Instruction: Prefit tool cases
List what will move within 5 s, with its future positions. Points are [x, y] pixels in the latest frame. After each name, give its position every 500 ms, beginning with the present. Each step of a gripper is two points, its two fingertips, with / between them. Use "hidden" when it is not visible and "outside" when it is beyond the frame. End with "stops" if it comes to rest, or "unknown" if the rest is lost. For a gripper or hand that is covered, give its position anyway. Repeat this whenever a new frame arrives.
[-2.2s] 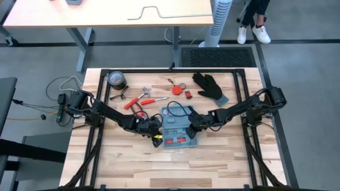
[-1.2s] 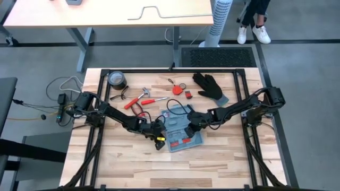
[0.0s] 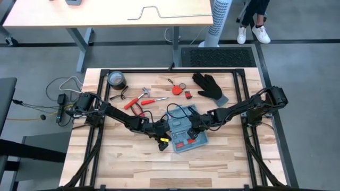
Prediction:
right gripper: [188, 132]/[187, 123] [190, 131]/[189, 123] [186, 136]/[184, 127] [189, 136]/[186, 127] [191, 135]/[188, 127] [191, 136]/[188, 128] [189, 137]/[186, 129] [187, 138]/[184, 130] stops

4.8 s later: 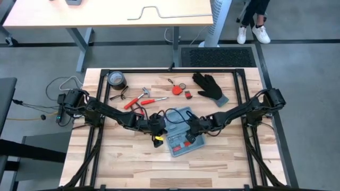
blue-grey plastic tool case: [183, 132] [183, 131] [185, 129] [184, 129] [183, 128] [181, 127] [184, 123] [187, 122] [182, 124] [181, 124] [182, 130]
left gripper: [164, 139]/[164, 132] [164, 139]/[164, 132] [170, 143]/[170, 134] [176, 145]/[178, 136] [179, 144]/[181, 135] [179, 143]/[181, 134] [179, 141]/[181, 132] [179, 137]/[181, 129] [176, 135]/[177, 126] [171, 135]/[172, 126] [173, 138]/[174, 129]
right gripper: [185, 136]/[183, 128] [185, 135]/[183, 127] [189, 135]/[187, 126] [191, 132]/[189, 124] [192, 135]/[190, 127] [190, 136]/[187, 129] [189, 136]/[187, 129] [188, 136]/[187, 129] [185, 134]/[184, 126] [180, 132]/[180, 124] [176, 136]/[175, 127]

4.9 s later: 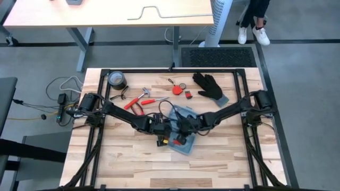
blue-grey plastic tool case: [182, 130] [183, 132] [183, 131] [182, 132] [183, 132] [184, 133] [188, 133] stops
left gripper: [173, 138]/[174, 129] [173, 138]/[174, 129] [170, 141]/[171, 133] [167, 143]/[171, 134] [166, 143]/[172, 135] [167, 143]/[173, 135] [168, 144]/[174, 136] stops
right gripper: [176, 136]/[175, 127] [176, 136]/[175, 128] [175, 134]/[174, 126] [175, 136]/[174, 128] [176, 135]/[175, 127] [177, 133]/[177, 125] [179, 127]/[179, 120] [180, 126]/[180, 118] stops

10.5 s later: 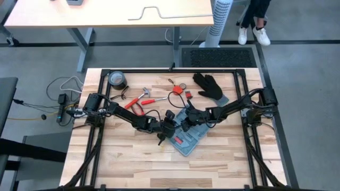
left gripper: [167, 141]/[173, 135] [167, 141]/[173, 135] [165, 137]/[171, 132] [164, 140]/[169, 134] [164, 143]/[167, 136] [164, 146]/[166, 138] [165, 146]/[167, 138] [165, 146]/[167, 138] [165, 148]/[166, 140] [166, 150]/[168, 141] [167, 150]/[169, 141]
right gripper: [181, 125]/[182, 118] [181, 125]/[182, 118] [180, 126]/[181, 118] [183, 134]/[184, 126] [186, 142]/[187, 134] [188, 147]/[189, 139] [186, 145]/[187, 137] [192, 152]/[194, 144] [192, 150]/[193, 142] [195, 146]/[195, 138] [196, 143]/[195, 135]

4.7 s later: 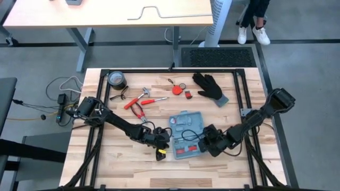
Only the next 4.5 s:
blue-grey plastic tool case: [188, 135] [186, 134] [185, 132] [184, 131] [183, 130] [182, 130] [183, 132] [184, 136] [183, 147] [183, 158]
left gripper: [167, 150]/[168, 142] [168, 150]/[169, 141] [168, 149]/[169, 141] [168, 149]/[169, 140] [168, 147]/[170, 139] [169, 145]/[171, 137] [168, 145]/[170, 137] [167, 145]/[169, 136] [166, 141]/[168, 133] [165, 138]/[167, 130]
right gripper: [197, 145]/[197, 137] [195, 142]/[194, 134] [193, 138]/[191, 131] [191, 135]/[189, 127] [189, 132]/[188, 124] [188, 131]/[187, 123] [188, 133]/[187, 125] [188, 134]/[187, 126] [186, 132]/[187, 123] [184, 130]/[186, 120]

